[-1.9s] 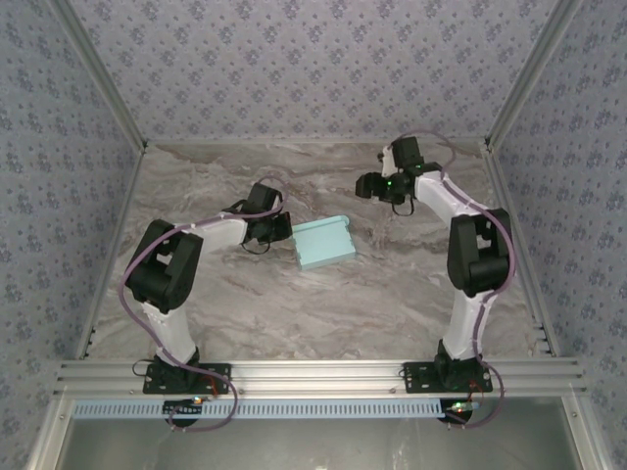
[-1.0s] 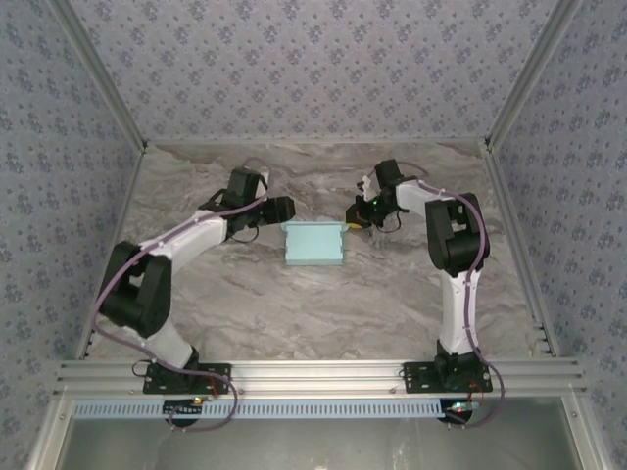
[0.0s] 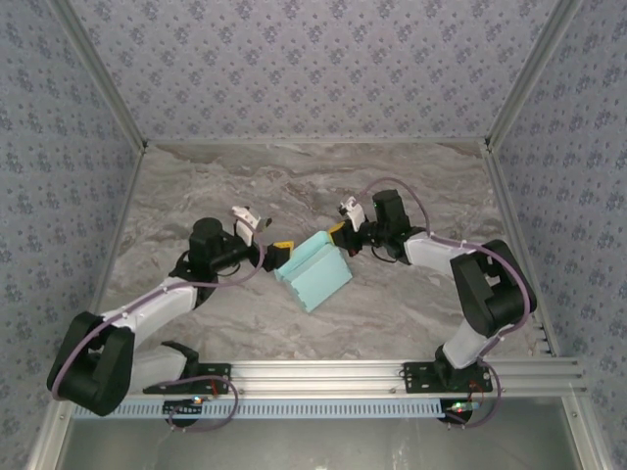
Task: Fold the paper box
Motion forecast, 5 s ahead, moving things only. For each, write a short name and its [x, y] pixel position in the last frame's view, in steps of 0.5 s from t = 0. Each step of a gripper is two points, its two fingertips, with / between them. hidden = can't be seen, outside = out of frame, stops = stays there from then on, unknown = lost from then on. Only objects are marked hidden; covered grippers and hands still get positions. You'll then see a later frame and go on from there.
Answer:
robot's left gripper: [271, 222]/[292, 243] [292, 227]/[313, 245] [304, 239]/[328, 252] [312, 252]/[327, 262] [315, 253]/[324, 262] [315, 253]/[316, 270] [311, 252]/[308, 270] [313, 259]/[308, 276] stops
robot's right gripper: [328, 234]/[329, 233] [329, 229]/[329, 228] [330, 226]/[331, 226] [330, 225]/[331, 225] [332, 228]/[336, 222] [355, 225]/[363, 217] [348, 269]/[352, 255] [338, 264]/[338, 251] [339, 272]/[337, 258] stops

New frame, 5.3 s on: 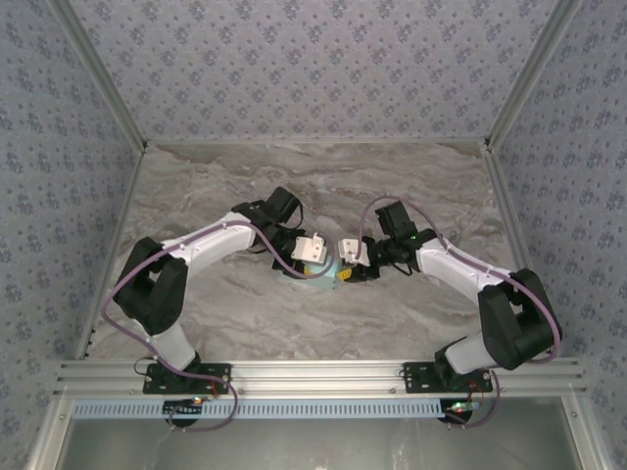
mint green paper box: [311, 268] [312, 267] [312, 264] [314, 264] [313, 260] [313, 257] [313, 254] [312, 254] stops
robot's left gripper: [313, 260]/[309, 274] [314, 257]/[312, 272] [316, 251]/[315, 267] [313, 243]/[316, 271] [261, 224]/[286, 246] [281, 226]/[290, 234] [281, 232]/[290, 242] [281, 236]/[285, 239] stops
robot's right gripper: [338, 275]/[336, 261] [339, 275]/[340, 258] [333, 280]/[336, 251] [334, 270]/[336, 254] [336, 266]/[338, 250] [335, 265]/[338, 250] [335, 263]/[337, 248] [334, 263]/[337, 248] [332, 261]/[336, 246] [332, 260]/[337, 243] [339, 253]/[353, 230]

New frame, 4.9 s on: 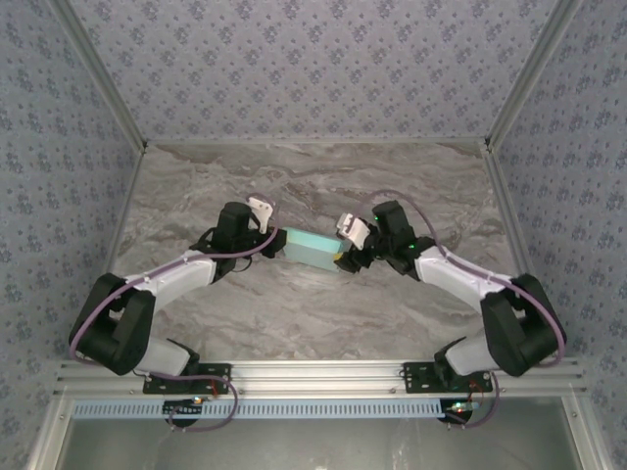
robot's right gripper: [335, 256]/[346, 233] [349, 235]/[362, 228] [336, 245]/[347, 238] [334, 236]/[342, 232] [334, 231]/[339, 229] [331, 231]/[338, 229] [334, 234]/[340, 232] stops

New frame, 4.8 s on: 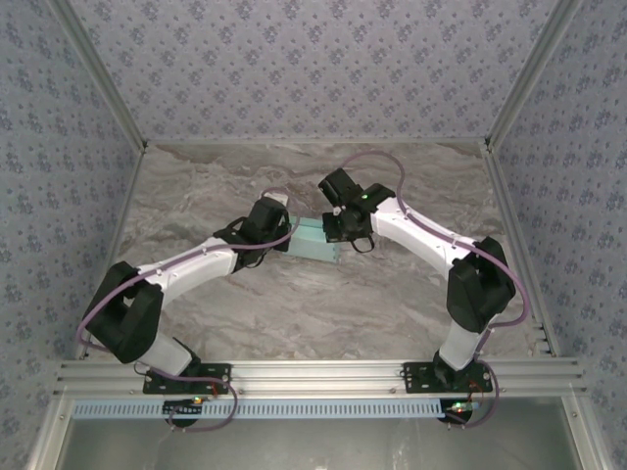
robot's left gripper: [277, 227]/[285, 229] [277, 227]/[285, 228] [277, 227]/[284, 229] [277, 227]/[285, 229] [279, 227]/[286, 229] [280, 227]/[287, 229] [274, 231]/[294, 234] [242, 223]/[269, 218] [262, 233]/[285, 224] [271, 233]/[292, 226] [275, 228]/[296, 221]
robot's right gripper: [334, 235]/[337, 235] [333, 234]/[336, 234] [333, 234]/[336, 234] [333, 236]/[336, 236] [329, 238]/[338, 238] [331, 237]/[347, 234] [330, 248]/[340, 224] [324, 256]/[325, 232] [326, 251]/[326, 229] [328, 243]/[329, 221] [331, 242]/[336, 216]

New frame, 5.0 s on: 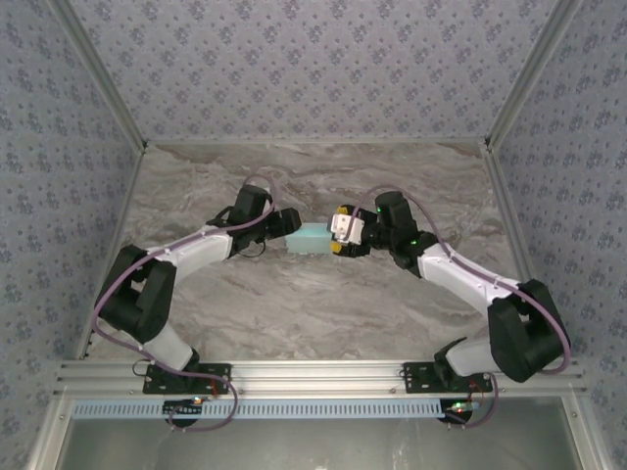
robot's left gripper: [275, 228]/[296, 221] [276, 228]/[297, 222] [277, 228]/[298, 223] [276, 228]/[297, 224] [265, 238]/[289, 234] [270, 240]/[293, 236] [266, 239]/[292, 236] [232, 231]/[258, 220] [217, 256]/[243, 240] stops
robot's right gripper: [331, 242]/[336, 217] [332, 220]/[339, 201] [333, 221]/[338, 201] [335, 215]/[341, 194] [336, 219]/[341, 198] [337, 215]/[344, 195] [303, 234]/[305, 212] [303, 233]/[305, 211] [291, 235]/[292, 212] [289, 233]/[289, 210] [293, 219]/[300, 194]

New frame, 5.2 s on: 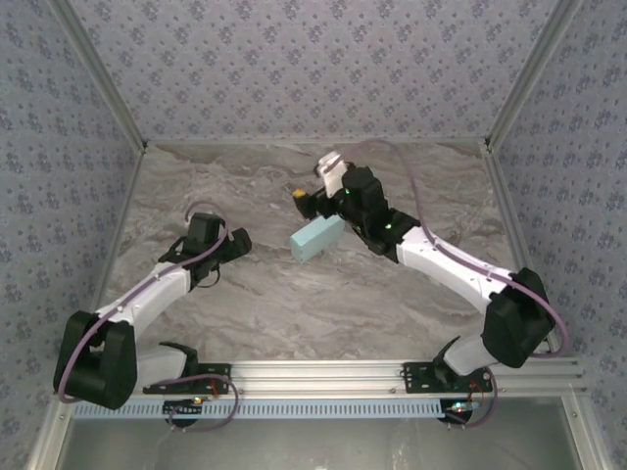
robot's left gripper: [212, 253]/[242, 239] [211, 249]/[242, 237] [212, 249]/[242, 238] [212, 252]/[243, 241] [209, 244]/[243, 237] [193, 208]/[236, 210] [200, 223]/[235, 235] [187, 228]/[221, 231] [181, 226]/[214, 224] stops
robot's right gripper: [300, 191]/[332, 170] [339, 204]/[366, 229] [307, 219]/[328, 239] [300, 228]/[314, 241] [345, 224]/[368, 242] [426, 184]/[465, 195] [437, 230]/[472, 240] [419, 225]/[453, 226] stops

